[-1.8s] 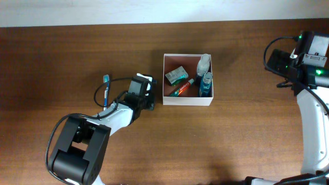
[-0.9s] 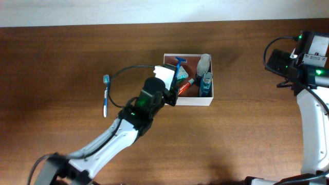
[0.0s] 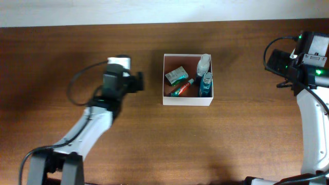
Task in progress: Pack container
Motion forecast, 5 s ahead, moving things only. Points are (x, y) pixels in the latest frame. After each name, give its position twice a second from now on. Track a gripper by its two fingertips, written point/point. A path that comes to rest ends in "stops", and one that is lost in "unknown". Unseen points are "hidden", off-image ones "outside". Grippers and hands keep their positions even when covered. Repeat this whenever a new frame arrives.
blue and white toothbrush: hidden (106, 96) (106, 96) (106, 96) (106, 96) (109, 88) (117, 71) (175, 71) (183, 72) (183, 71) (180, 71)
robot's left gripper: (114, 73)/(138, 72) (84, 92)/(107, 85) (91, 99)/(110, 93) (96, 97)/(111, 94) (103, 95)/(108, 95) (107, 94)/(108, 94) (117, 70)/(118, 70) (184, 77)/(185, 78) (183, 75)/(184, 75) (183, 73)/(184, 73) (178, 69)/(179, 70)

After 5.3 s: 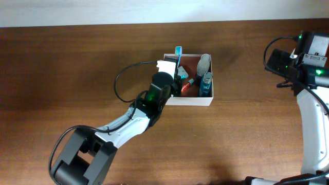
blue and white toothbrush: (176, 68) (177, 71) (186, 84) (184, 83) stops
robot's left gripper: (176, 69)/(177, 70) (176, 72)/(177, 73) (171, 70)/(185, 73) (94, 61)/(120, 58) (60, 83)/(95, 83) (77, 104)/(104, 99) (79, 109)/(106, 103) (84, 123)/(109, 117) (87, 141)/(112, 134) stops
robot's right gripper: (274, 60)/(302, 71) (274, 60)/(302, 71) (274, 60)/(302, 71) (274, 60)/(302, 70) (274, 60)/(302, 71) (274, 60)/(302, 71) (274, 60)/(302, 71) (274, 60)/(302, 71) (280, 59)/(309, 71) (271, 90)/(302, 100) (245, 103)/(272, 104)

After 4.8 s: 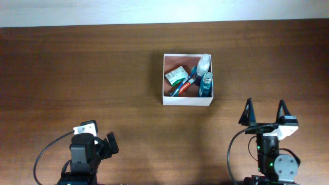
robot's left gripper: (87, 141)/(112, 134) (87, 141)/(112, 134) (87, 141)/(112, 134) (87, 141)/(112, 134) (85, 143)/(111, 136) (80, 119)/(106, 112) (81, 121)/(107, 116) (77, 119)/(106, 117) stops
robot's right gripper: (249, 100)/(277, 101) (240, 108)/(266, 110) (237, 111)/(262, 113) stops

